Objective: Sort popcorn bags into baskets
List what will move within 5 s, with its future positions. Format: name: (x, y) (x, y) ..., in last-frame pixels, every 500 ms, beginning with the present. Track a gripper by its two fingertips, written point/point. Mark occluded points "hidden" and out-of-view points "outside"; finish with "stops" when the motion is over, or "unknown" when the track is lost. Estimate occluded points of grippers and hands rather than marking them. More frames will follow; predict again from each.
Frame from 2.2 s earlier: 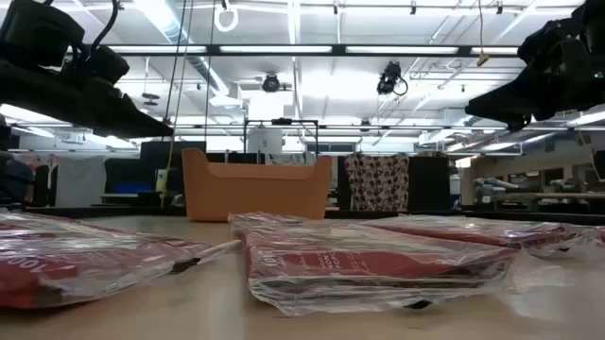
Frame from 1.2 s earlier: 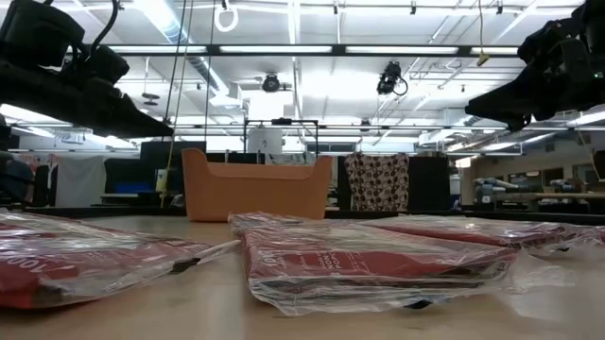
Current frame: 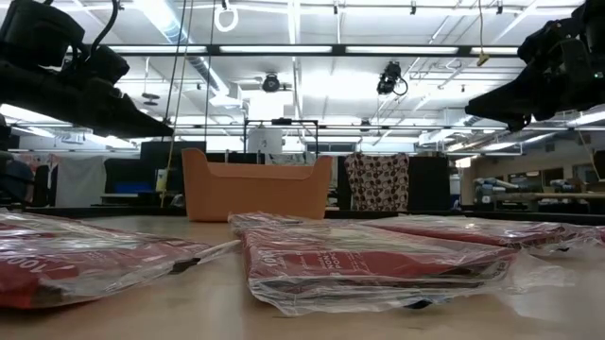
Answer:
red popcorn bag: (444, 221) (444, 221) (444, 221) (444, 221) (444, 221) (444, 221) (444, 221) (445, 221) (447, 219) (450, 218) (445, 207)
robot's left gripper: (173, 133)/(173, 133) (173, 133)/(173, 133) (180, 101)/(180, 100) outside (153, 15)/(152, 12) (186, 31)/(187, 19) (208, 39)/(211, 20) (219, 30)/(222, 10) (218, 26)/(221, 4) (217, 20)/outside (218, 19)/outside
robot's right gripper: (467, 107)/(464, 112) (465, 101)/(462, 106) (476, 23)/(479, 30) (477, 23)/(475, 37) (451, 52)/(449, 66) (420, 62)/(421, 71) (417, 106)/(419, 115) (472, 175)/(485, 186) (471, 217)/(487, 230) (477, 230)/(482, 234) (455, 202)/(455, 202)

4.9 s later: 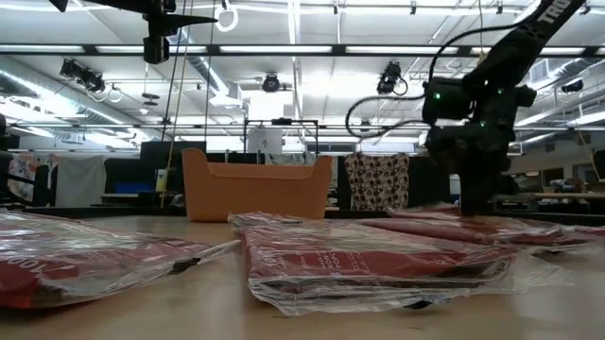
red popcorn bag: (452, 216) (419, 169) (340, 113) hidden hidden hidden hidden hidden hidden hidden hidden
orange plastic basket: (256, 190) (256, 190) (256, 190) (263, 190) (271, 190) (280, 190) stops
robot's left gripper: (218, 18)/outside (219, 28)/(222, 6) (219, 19)/outside outside (193, 14)/outside (193, 11)/outside (197, 20)/(201, 1) (222, 41)/(228, 23) (254, 39)/(260, 18) (264, 72)/(272, 51) (259, 95)/(265, 71)
robot's right gripper: (464, 215)/(464, 215) (419, 140)/(419, 140) (346, 86)/(346, 86) (283, 89)/(283, 89) (284, 156)/(285, 156) (274, 140)/(275, 140) (296, 83)/(297, 88) (367, 98)/(366, 105) (507, 151)/(494, 163) (496, 179)/(497, 201) (478, 189)/(487, 214)

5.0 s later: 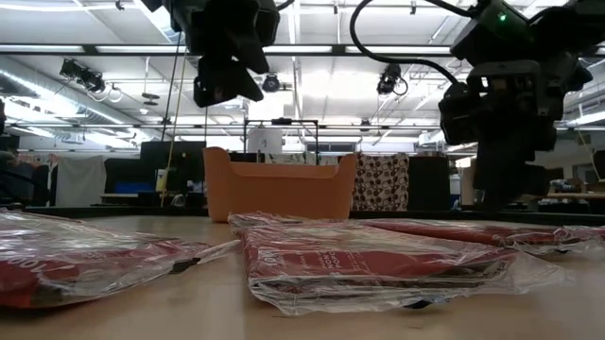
red popcorn bag: (471, 233) (471, 233) (461, 233) (443, 222) (399, 176) (310, 107) (296, 141) (288, 161) hidden hidden hidden
robot's left gripper: (259, 95)/(265, 71) (259, 82)/(264, 57) (250, 65)/(253, 35) (265, 8)/outside outside outside outside outside outside (212, 41)/(217, 17) (217, 62)/(224, 36)
robot's right gripper: (478, 189)/(487, 214) (467, 207)/(478, 233) (455, 229)/(465, 248) (460, 232)/(460, 232) (408, 139)/(408, 140) (325, 82)/(325, 82) (298, 111)/(298, 111) (301, 157)/(301, 157) (309, 92)/(310, 95) (331, 77)/(329, 85) (514, 119)/(500, 137)

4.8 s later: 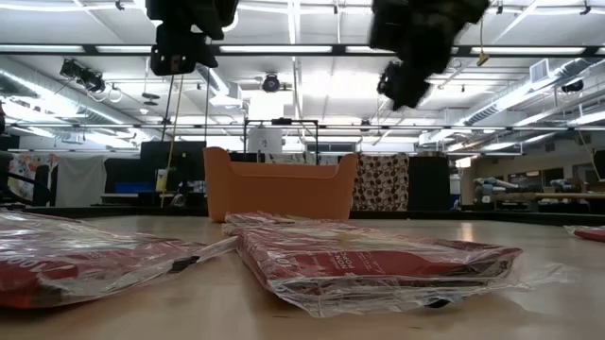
red popcorn bag: (594, 233) (594, 233) (573, 236) (487, 228) (484, 228) (469, 228) (448, 228) (431, 228) (430, 228) (427, 228) (424, 227)
robot's left gripper: (215, 65)/(221, 40) (240, 48)/(246, 21) (239, 37)/(246, 8) (244, 33)/(251, 3) (252, 38)/(259, 10) (249, 36)/(256, 6) (249, 36)/(256, 6) (249, 37)/(257, 7) (258, 56)/(266, 32) (288, 179)/(298, 170) (343, 215)/(356, 207)
robot's right gripper: (405, 97)/(399, 110) outside outside (455, 162)/(450, 171) (489, 205)/(496, 216) (506, 217)/(518, 230) (496, 219)/(509, 234) (473, 226)/(480, 236) (454, 217)/(461, 230) (443, 209)/(450, 223) (449, 219)/(457, 232)

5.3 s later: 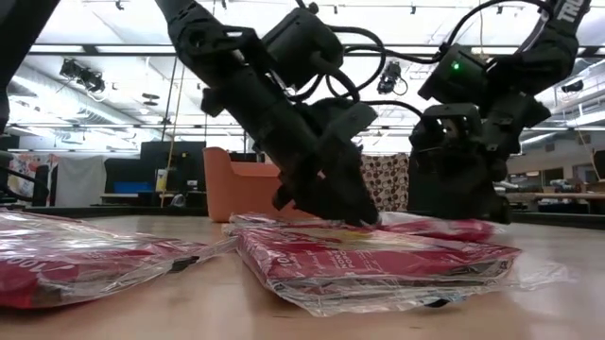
red popcorn bag: (418, 227) (416, 225) (398, 190) (380, 156) (361, 131) (336, 144) (311, 157) (291, 167) hidden hidden hidden
robot's left gripper: (362, 231)/(378, 223) (358, 231)/(374, 224) (330, 190)/(342, 175) (322, 81)/(329, 60) (300, 6)/outside outside outside outside outside outside (178, 20)/outside
robot's right gripper: (435, 228)/(443, 241) (428, 221)/(431, 227) (432, 217)/(432, 218) (427, 166)/(427, 166) (376, 101)/(376, 101) (316, 93)/(316, 93) (298, 138)/(298, 138) (297, 151)/(297, 150) (293, 141)/(292, 139) (293, 99)/(293, 101) (350, 128)/(349, 132)

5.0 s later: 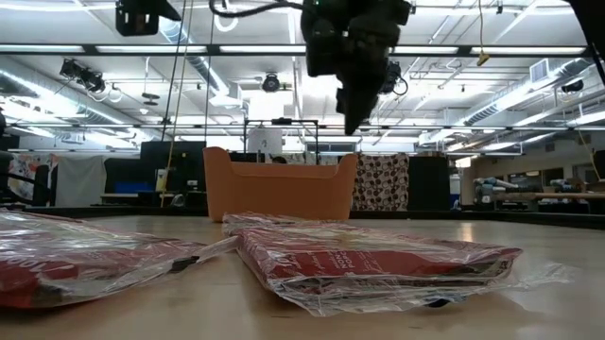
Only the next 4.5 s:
red popcorn bag: (288, 225) (288, 225) (288, 225) (288, 225) (288, 225) (289, 223) (290, 220) (316, 192) (313, 138) (285, 110)
red popcorn bag: (372, 263) (372, 263) (372, 263) (372, 263) (372, 263) (373, 264) (374, 264) (399, 275) (430, 282) (430, 282)
robot's left gripper: (178, 20)/outside (190, 43)/(199, 26) (196, 94)/(201, 81) (216, 162)/(220, 151) (245, 183)/(254, 175) (242, 232)/(254, 227) (246, 232)/(258, 225) (247, 169)/(257, 148) (242, 42)/(247, 19) outside
robot's right gripper: (350, 128)/(349, 132) (400, 146)/(398, 151) (394, 150)/(393, 163) (337, 155)/(351, 183) (310, 177)/(334, 203) (324, 206)/(350, 229) (294, 210)/(310, 231) (314, 187)/(315, 190) (329, 120)/(330, 124) (291, 113)/(293, 117)

